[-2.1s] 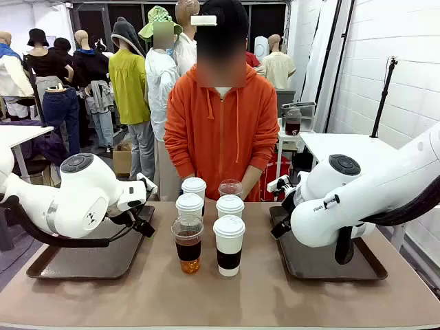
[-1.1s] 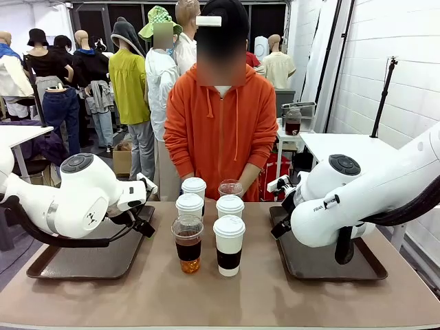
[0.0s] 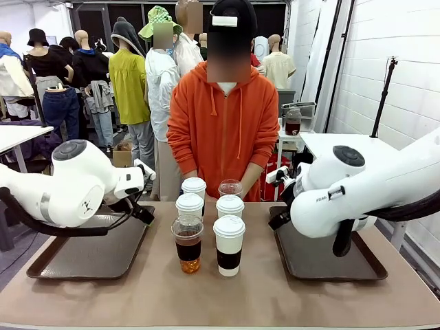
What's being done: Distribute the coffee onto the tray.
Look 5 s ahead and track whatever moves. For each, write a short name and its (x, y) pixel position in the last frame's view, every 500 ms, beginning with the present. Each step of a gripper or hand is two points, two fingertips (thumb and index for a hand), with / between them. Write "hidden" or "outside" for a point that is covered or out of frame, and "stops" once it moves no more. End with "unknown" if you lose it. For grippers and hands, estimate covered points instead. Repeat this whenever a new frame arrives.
white lidded paper cup with black sleeve: (195, 201) (195, 201) (195, 201) (195, 201) (195, 201) (195, 201) (195, 201) (195, 201) (194, 201) (186, 196) (174, 182)
hand on the left: outside outside outside outside outside (217, 200)/(217, 208) (213, 190)/(215, 200) (196, 193)/(179, 205) (198, 195)/(177, 203) (196, 192)/(174, 200) (184, 176)/(163, 190)
robot's left gripper: (154, 225)/(135, 212) (149, 209)/(129, 197) (146, 206)/(125, 193) (146, 198)/(127, 186) (152, 180)/(134, 169) stops
robot's right gripper: (291, 215)/(272, 227) (297, 192)/(279, 205) (297, 191)/(280, 204) (298, 183)/(282, 196) (297, 172)/(284, 183) (293, 173)/(282, 183) (295, 172)/(283, 182) (295, 172)/(283, 182) (296, 170)/(284, 181) (299, 159)/(287, 169) (295, 148)/(288, 159)

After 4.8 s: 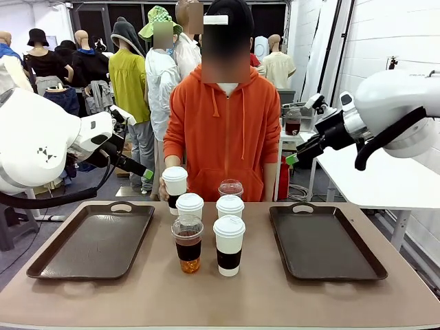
white lidded paper cup with black sleeve: (176, 190) (170, 171) (145, 166) (112, 171) (95, 187) (90, 197) stops
hand on the left: (186, 185)/(165, 198) (181, 164)/(159, 178) (156, 160)/(135, 173) (122, 166)/(101, 175) (105, 188)/(85, 189) (102, 199)/(82, 197) (111, 199)/(100, 197) (154, 193)/(154, 198) (198, 205)/(192, 210) (195, 205)/(189, 210) (192, 205)/(186, 210)
robot's right gripper: (298, 150)/(288, 161) (290, 153)/(284, 165) (285, 165)/(281, 176) (285, 165)/(282, 177) (278, 166)/(275, 177) (272, 174)/(271, 186) (269, 187)/(268, 198) (269, 189)/(269, 198) (268, 189)/(268, 199) (260, 194)/(260, 204) (252, 196)/(252, 207)

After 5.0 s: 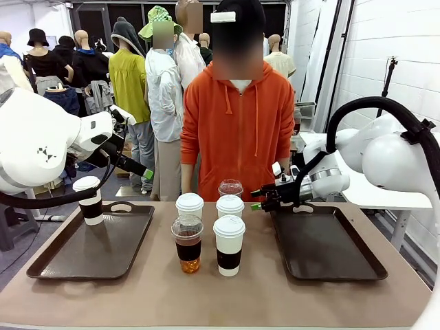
white lidded paper cup with black sleeve: (190, 220) (190, 220) (190, 220) (190, 220) (188, 215) (174, 205) (146, 201) (121, 206) (96, 212) (79, 217) (77, 219)
clear plastic cup of iced coffee: (230, 202) (230, 202) (230, 202) (230, 202) (230, 202) (230, 202) (232, 201) (239, 194) (245, 186) (260, 182) (277, 186)
hand on the left: (192, 205)/(186, 210) (176, 192)/(166, 203) (177, 188)/(154, 210) (193, 201)/(166, 218) (198, 205)/(175, 216) (183, 196)/(162, 207) (157, 192)/(133, 202) (132, 200)/(110, 205) (106, 208)/(86, 208) (89, 215)/(71, 211) (98, 209)/(93, 215)
robot's right gripper: (252, 196)/(252, 207) (247, 198)/(248, 209) (242, 199)/(243, 211) (239, 199)/(240, 211) (234, 200)/(236, 210) (230, 201)/(232, 211) (227, 203)/(229, 212) (226, 204)/(227, 210) (236, 193)/(236, 199) (256, 184)/(256, 188) (274, 189)/(274, 195)

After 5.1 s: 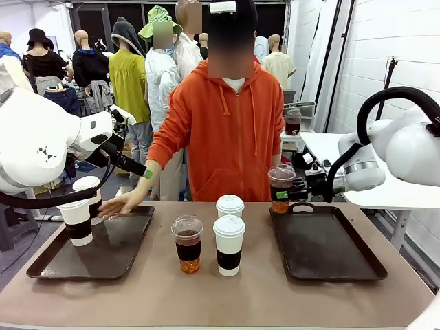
white lidded paper cup with black sleeve: (230, 221) (230, 221) (230, 221) (230, 221) (230, 221) (230, 221) (230, 221) (230, 221) (230, 221) (230, 221) (215, 207)
clear plastic cup of iced coffee: (280, 188) (291, 192) (290, 195) (290, 199) (289, 203) stops
hand on the left: (100, 208)/(99, 216) (200, 197)/(193, 206) (202, 200)/(195, 207) (203, 203)/(197, 209) (205, 206)/(199, 211) (201, 205)/(195, 210) (197, 201)/(192, 208) (197, 188)/(191, 197) (215, 194)/(200, 212) (235, 210)/(214, 228) (223, 198)/(203, 212)
robot's right gripper: (277, 190)/(277, 196) (286, 194)/(287, 200) (286, 202)/(287, 209) (285, 203)/(286, 211) (284, 204)/(285, 211) (284, 203)/(285, 212) (285, 203)/(287, 212) (292, 206)/(294, 215) (301, 208)/(303, 217) (300, 209)/(303, 217) (304, 206)/(306, 214)

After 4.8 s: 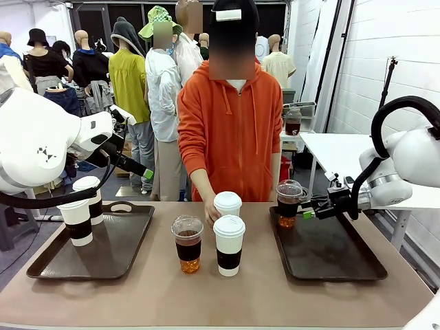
white lidded paper cup with black sleeve: (228, 217) (195, 190) (149, 184) (135, 192) (122, 201) stops
hand on the left: (236, 208)/(216, 222) (203, 184)/(185, 197) (158, 179)/(137, 189) (146, 189)/(128, 194) (134, 199)/(118, 198) (181, 198)/(166, 200) (199, 199)/(189, 204) (197, 200)/(190, 207) (191, 199)/(185, 206) (186, 197)/(180, 203) (183, 195)/(177, 202)
hand on the right: outside outside outside outside outside outside outside outside (258, 200)/(267, 207) (230, 200)/(243, 209) (219, 235)/(240, 246)
robot's right gripper: (302, 207)/(304, 216) (304, 207)/(307, 216) (305, 214)/(309, 222) (301, 221)/(307, 232) (293, 227)/(298, 239) (283, 231)/(287, 247) (276, 233)/(281, 249) stops

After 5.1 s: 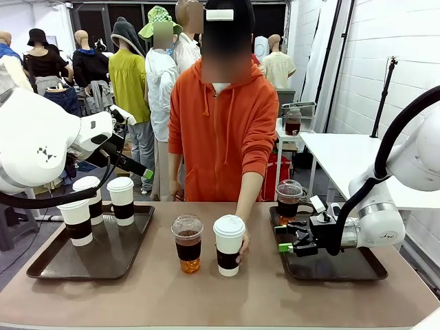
white lidded paper cup with black sleeve: (229, 245) (231, 225) (223, 178) (221, 173) (196, 172) (143, 187) (88, 217) (67, 231) (58, 237) stops
hand on the left: (183, 195)/(177, 202) (179, 189)/(175, 195) (223, 146)/(210, 166) (226, 156)/(217, 168) (204, 155)/(196, 163) (155, 167)/(139, 172) (100, 192)/(72, 195) (83, 214)/(48, 217) (83, 196)/(59, 199) (147, 190)/(138, 193) (195, 197)/(190, 202)
hand on the right: (217, 242)/(239, 253) (221, 222)/(239, 232) (217, 173)/(224, 184) (218, 168)/(220, 182) (229, 169)/(227, 187) (253, 181)/(255, 195) (273, 193)/(278, 201) (269, 194)/(274, 202) (268, 196)/(273, 203) (270, 198)/(275, 205) outside
robot's right gripper: (275, 232)/(279, 247) (275, 232)/(279, 247) (275, 232)/(279, 247) (275, 232)/(279, 247) (268, 233)/(272, 249) (246, 229)/(249, 245) (229, 229)/(230, 244) (228, 230)/(229, 245) (228, 230)/(229, 245) (217, 233)/(217, 248) (202, 235)/(203, 250)

